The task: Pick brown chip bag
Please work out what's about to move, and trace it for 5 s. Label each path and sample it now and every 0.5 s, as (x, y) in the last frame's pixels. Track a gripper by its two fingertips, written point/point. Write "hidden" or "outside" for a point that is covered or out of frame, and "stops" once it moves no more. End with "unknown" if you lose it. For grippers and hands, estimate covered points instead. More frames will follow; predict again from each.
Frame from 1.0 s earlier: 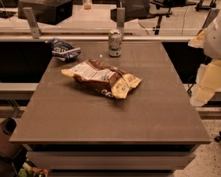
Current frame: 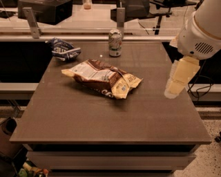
brown chip bag: (103, 78) (103, 78) (103, 78) (103, 78) (103, 78) (103, 78) (102, 78) (101, 78) (100, 78) (100, 77) (100, 74)
robot gripper with yellow fingers: (170, 96)/(169, 84) (148, 91)/(147, 79) (127, 85)/(126, 75) (113, 84)/(114, 74) (101, 87)/(103, 75) (96, 92)/(99, 79) (95, 93)/(97, 80) (96, 92)/(98, 81) (97, 91)/(99, 82) (98, 89)/(100, 81) (99, 85)/(100, 78)

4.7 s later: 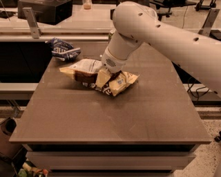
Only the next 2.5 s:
brown chip bag: (100, 76) (99, 73) (98, 68) (99, 57) (102, 43) (105, 32)
robot gripper with yellow fingers: (98, 88)/(100, 81) (99, 84)/(101, 77) (100, 78)/(101, 72) (102, 67)/(104, 62) (106, 54)/(107, 48) (108, 44)/(110, 39)

